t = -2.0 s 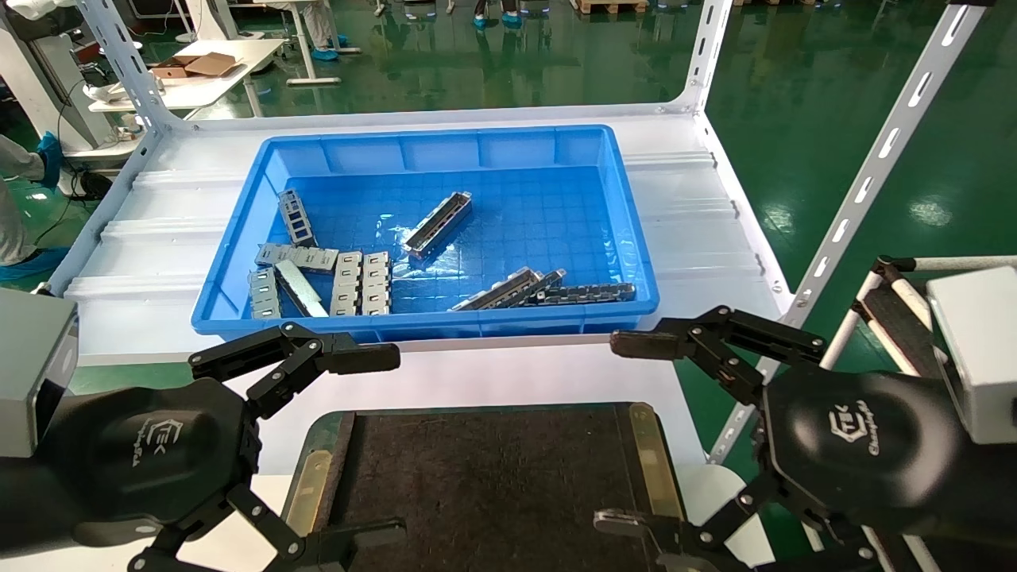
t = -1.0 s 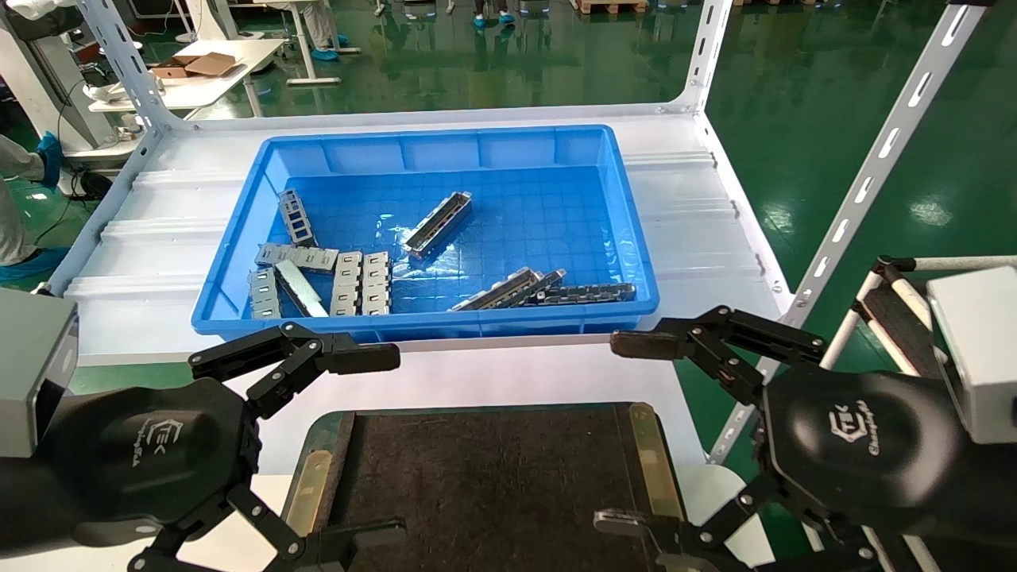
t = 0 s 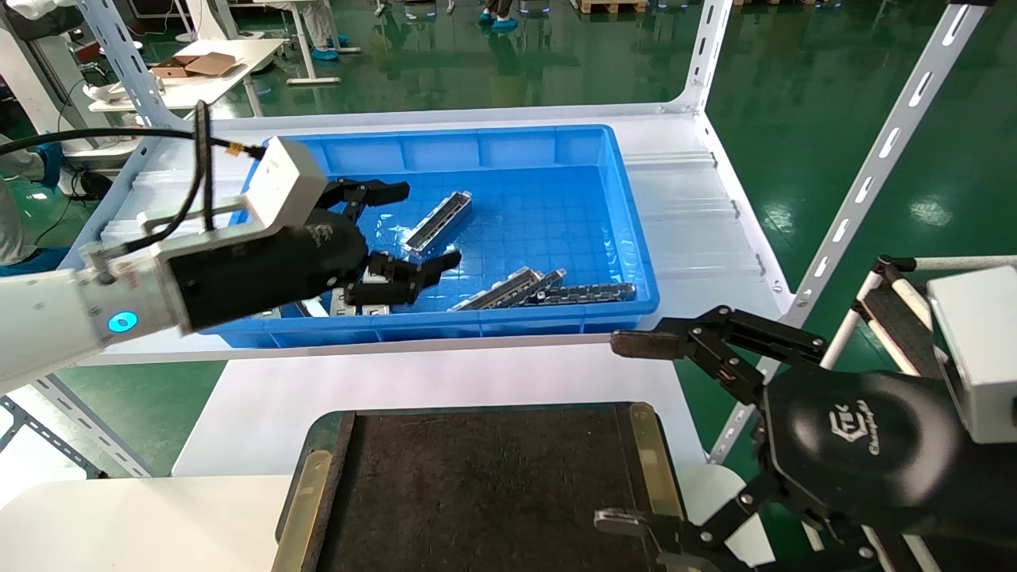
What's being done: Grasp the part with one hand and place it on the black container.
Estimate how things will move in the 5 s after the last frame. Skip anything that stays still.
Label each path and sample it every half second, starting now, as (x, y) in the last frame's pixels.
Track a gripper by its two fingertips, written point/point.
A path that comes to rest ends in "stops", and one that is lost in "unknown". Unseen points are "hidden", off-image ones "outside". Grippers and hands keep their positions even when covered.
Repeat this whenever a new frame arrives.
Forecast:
gray metal part: (437, 224) (437, 224) (437, 224) (437, 224) (445, 207) (459, 179) (481, 170) (532, 310) (563, 467) (545, 459) (527, 451)
robot's left gripper: (429, 247)/(391, 191) (437, 226)/(394, 189) (444, 233)/(400, 202) (436, 235)/(398, 212) (428, 233)/(407, 221) (434, 194)/(422, 186) (453, 190)/(443, 178) (484, 316)/(478, 299) (507, 469)/(501, 449) (501, 504)/(490, 493) (507, 485)/(495, 480)
robot's right gripper: (618, 497)/(626, 360) (618, 497)/(626, 360) (618, 496)/(625, 360) (609, 481)/(616, 369) (597, 450)/(602, 391) (594, 427)/(595, 411) stops

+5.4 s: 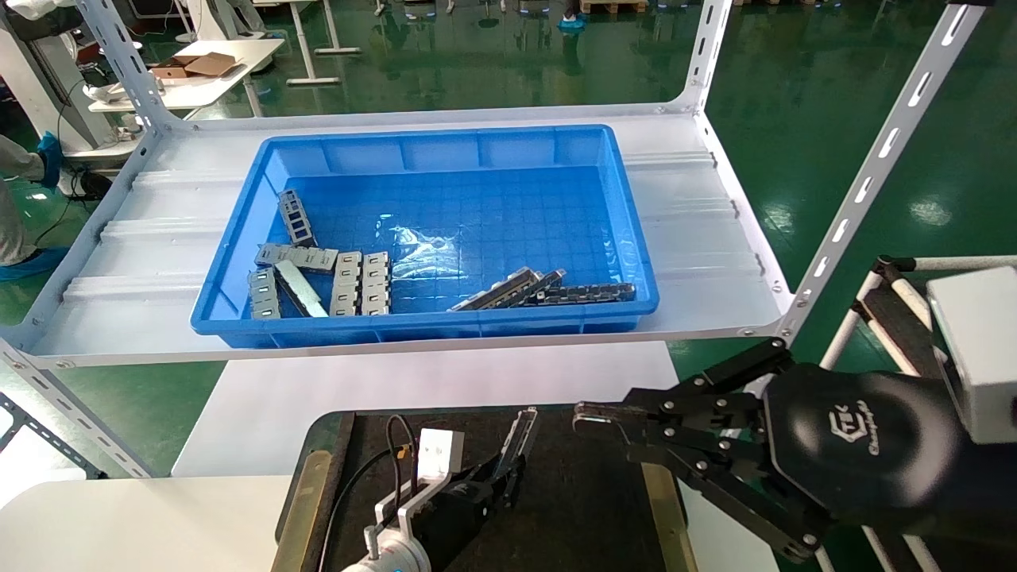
robot's left gripper: (505, 469)/(493, 467) (502, 466)/(490, 465) (500, 467)/(487, 467) (495, 473)/(482, 473) (496, 474)/(482, 475) (500, 455)/(474, 457) (496, 445)/(453, 441) (523, 462)/(475, 441) (535, 503)/(489, 462) (528, 565)/(490, 505) outside/(488, 514)
robot's right gripper: (594, 422)/(595, 415) (594, 422)/(595, 415) (594, 422)/(595, 415) (594, 422)/(595, 415) (594, 425)/(595, 412) (596, 446)/(601, 394) (607, 478)/(615, 371) (617, 495)/(624, 361) stops

